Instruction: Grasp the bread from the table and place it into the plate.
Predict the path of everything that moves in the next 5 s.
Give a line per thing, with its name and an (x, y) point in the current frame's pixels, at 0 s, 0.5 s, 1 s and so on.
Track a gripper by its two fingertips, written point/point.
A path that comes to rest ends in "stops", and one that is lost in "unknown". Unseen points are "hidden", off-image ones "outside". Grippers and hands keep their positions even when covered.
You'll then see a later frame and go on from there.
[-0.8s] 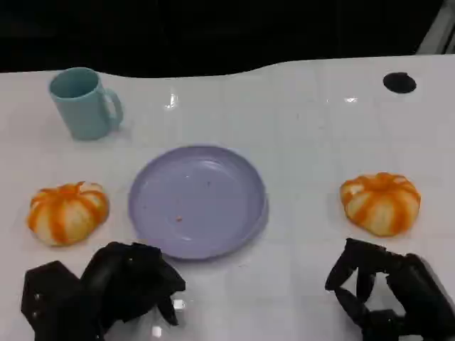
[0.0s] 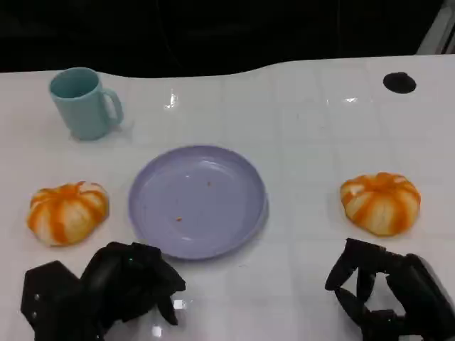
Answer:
orange-striped round bread: (380, 204) (380, 204) (380, 204) (380, 204) (380, 204) (380, 204) (381, 202) (382, 198) (370, 193) (307, 187) (262, 188)
left gripper: (176, 325)/(185, 287) (176, 325)/(185, 287) (177, 325)/(186, 287) (180, 326)/(189, 288) (181, 327)/(191, 289) stops
right gripper: (336, 290)/(327, 288) (334, 283)/(319, 269) (340, 277)/(322, 245) (356, 273)/(341, 212) (367, 266)/(354, 189) (371, 255)/(358, 181) (372, 244)/(361, 180) (370, 233)/(362, 187) (356, 224)/(351, 192) (298, 218)/(290, 187) (257, 212)/(245, 176)

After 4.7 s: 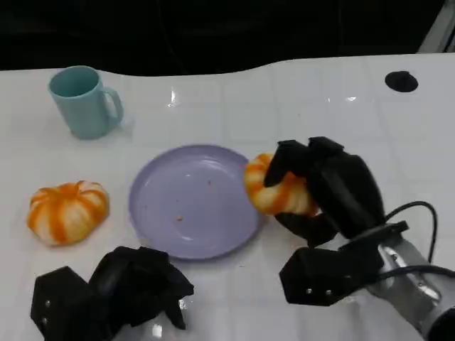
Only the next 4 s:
orange-striped round bread: (282, 185) (248, 191) (215, 197) (200, 203) (197, 209) (195, 215) stops
right gripper: (275, 216)/(266, 185) (245, 210)/(230, 170) (214, 204)/(195, 155) (224, 210)/(202, 164) (260, 224)/(238, 188) (296, 238)/(274, 213) (332, 262)/(315, 254) (350, 278)/(336, 279) (350, 281)/(336, 283)

